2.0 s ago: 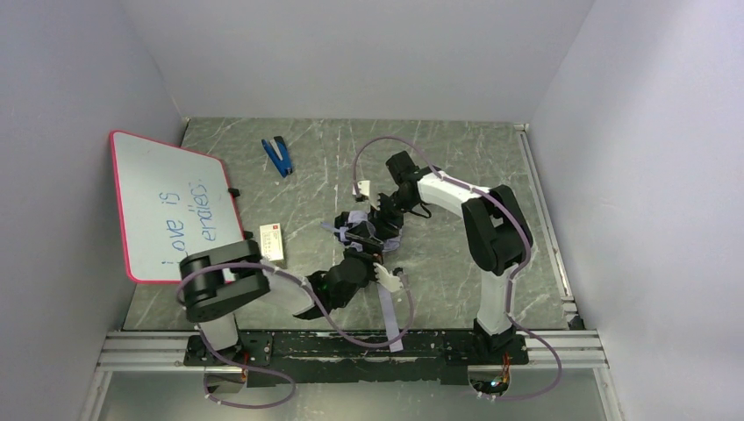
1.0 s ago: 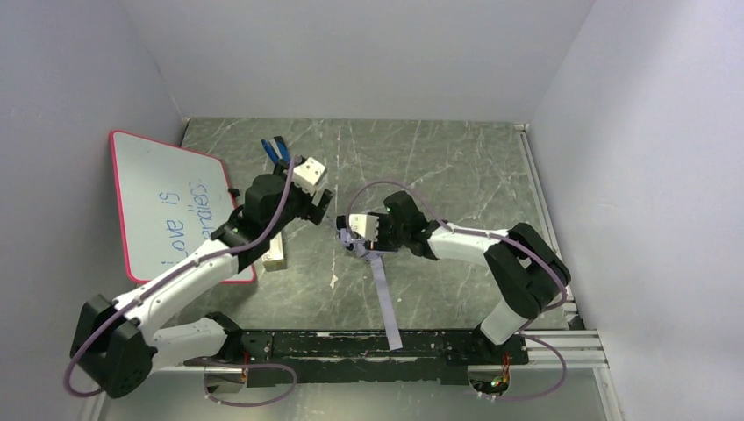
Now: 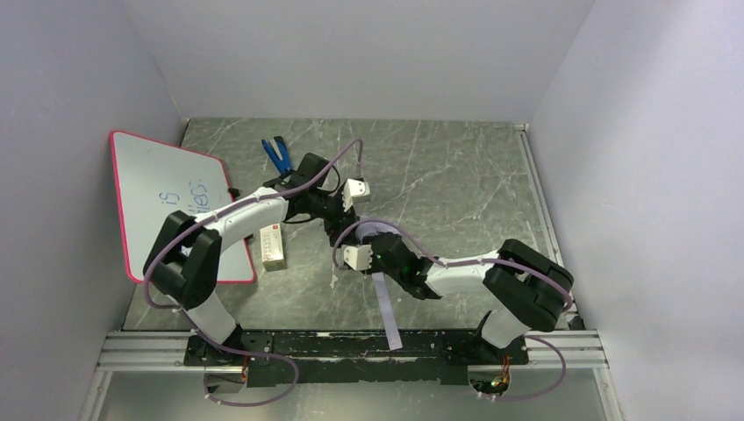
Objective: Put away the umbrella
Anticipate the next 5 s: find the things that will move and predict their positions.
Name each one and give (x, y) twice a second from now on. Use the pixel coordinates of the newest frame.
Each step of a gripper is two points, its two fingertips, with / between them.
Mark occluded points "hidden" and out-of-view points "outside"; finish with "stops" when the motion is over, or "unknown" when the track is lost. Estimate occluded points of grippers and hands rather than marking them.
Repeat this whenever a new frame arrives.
robot's left gripper: (357, 220)/(361, 246) (360, 235)/(363, 259) (363, 244)/(364, 254) (366, 249)/(366, 252) (367, 247)/(367, 252) (370, 246)/(370, 252) (361, 235)/(362, 240) stops
robot's right gripper: (379, 249)/(381, 235) (381, 251)/(382, 237) (382, 252)/(384, 238) (383, 258)/(386, 241) (387, 248)/(400, 231) (403, 231)/(423, 229) (414, 213)/(438, 214) (428, 191)/(452, 189) (382, 215)/(393, 193) (380, 234)/(379, 211) (381, 245)/(380, 224)

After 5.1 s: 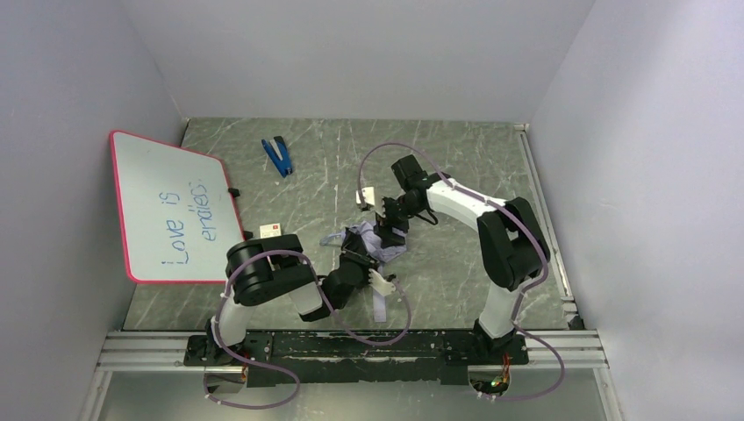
lavender folded umbrella: (374, 241) (373, 241) (371, 241) (369, 244) (367, 247) (370, 252) stops
robot's left gripper: (364, 238)/(363, 242) (363, 238)/(363, 242) (367, 232)/(372, 251) (322, 221)/(344, 241) (296, 176)/(324, 189) (348, 184)/(361, 207) (374, 224)/(376, 246) (374, 247)/(373, 267) (376, 255)/(375, 263) stops
robot's right gripper: (381, 246)/(380, 225) (381, 244)/(380, 233) (381, 244)/(381, 233) (379, 243)/(380, 230) (377, 248)/(379, 236) (380, 258)/(381, 248) (381, 261)/(381, 252) (381, 262)/(382, 253) (383, 262)/(383, 253) (385, 266)/(389, 247) (385, 269)/(395, 249)

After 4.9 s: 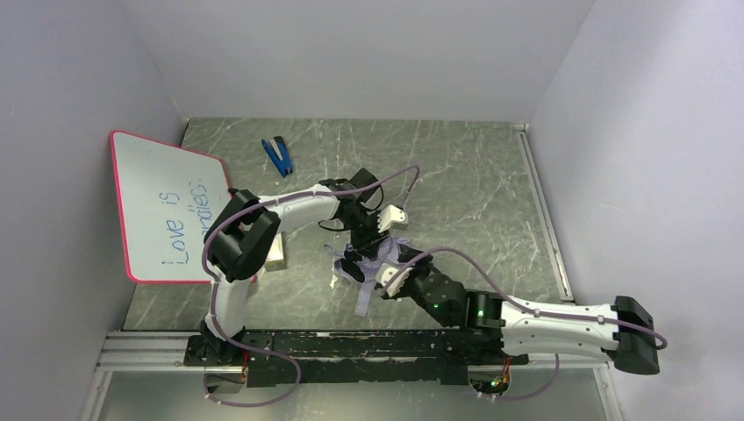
robot's right gripper: (388, 264)/(399, 245) (359, 293)/(363, 270) (333, 286)/(338, 264) (347, 269)/(347, 269) (368, 273)/(368, 273) (384, 264)/(384, 264) (389, 272)/(389, 272) (398, 263)/(398, 263) (398, 260)/(398, 260) (410, 251)/(414, 252) (417, 209)/(432, 210)

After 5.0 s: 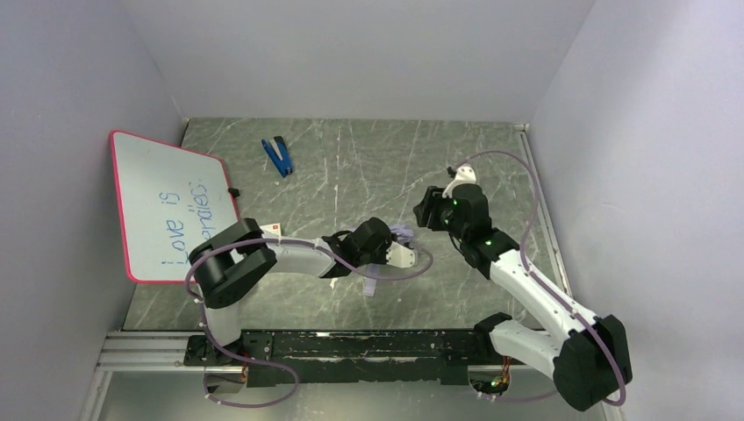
lavender folded umbrella: (378, 245) (371, 240) (365, 240) (364, 240) (363, 241) (363, 241) (362, 241) (362, 243) (362, 246) stops
robot's left gripper: (376, 237)/(376, 246) (369, 232)/(369, 240) (363, 231)/(362, 239) (362, 232)/(361, 240) (361, 232)/(361, 240) (357, 217)/(359, 245) (346, 212)/(360, 243) (282, 181)/(315, 196) (314, 167)/(339, 185) (345, 212)/(354, 231) (358, 241)/(359, 260)
robot's right gripper: (415, 208)/(431, 208) (378, 198)/(388, 183) (382, 225)/(383, 206) (372, 231)/(370, 212) (370, 236)/(368, 223) (369, 236)/(369, 230) (370, 235)/(370, 229) (369, 238)/(370, 232) (368, 247)/(369, 242) (370, 258)/(370, 254) (370, 263)/(370, 258)

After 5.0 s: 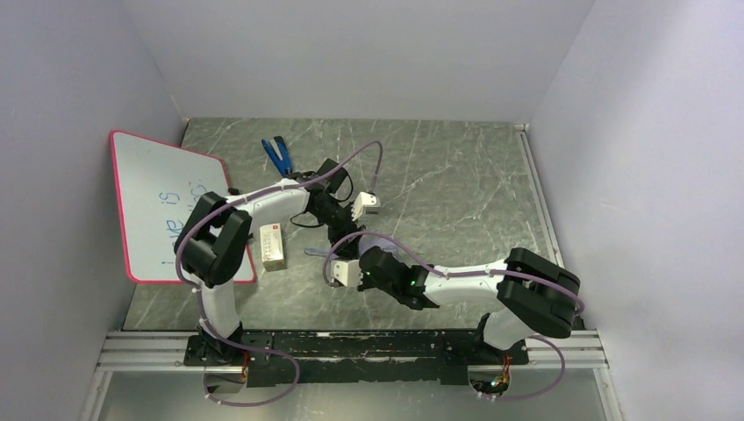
robot's right gripper: (370, 263)/(370, 258) (370, 264)/(370, 259) (370, 266)/(371, 261) (374, 278)/(375, 261) (383, 256)/(399, 241) (392, 261)/(410, 258) (371, 282)/(392, 276) (352, 282)/(373, 274) (355, 280)/(370, 274) (360, 276)/(365, 275) (371, 276)/(371, 276)

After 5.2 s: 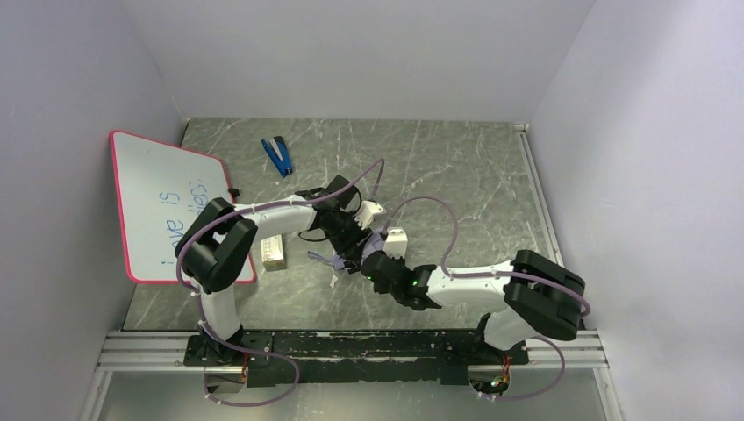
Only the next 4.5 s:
robot's right gripper: (378, 277)/(378, 277) (387, 288)/(387, 288) (392, 294)/(401, 294) (370, 273)/(390, 266) (361, 267)/(370, 262) (365, 266)/(368, 265) (378, 264)/(378, 264) (384, 271)/(385, 271) (383, 282)/(383, 282) (385, 290)/(396, 288)

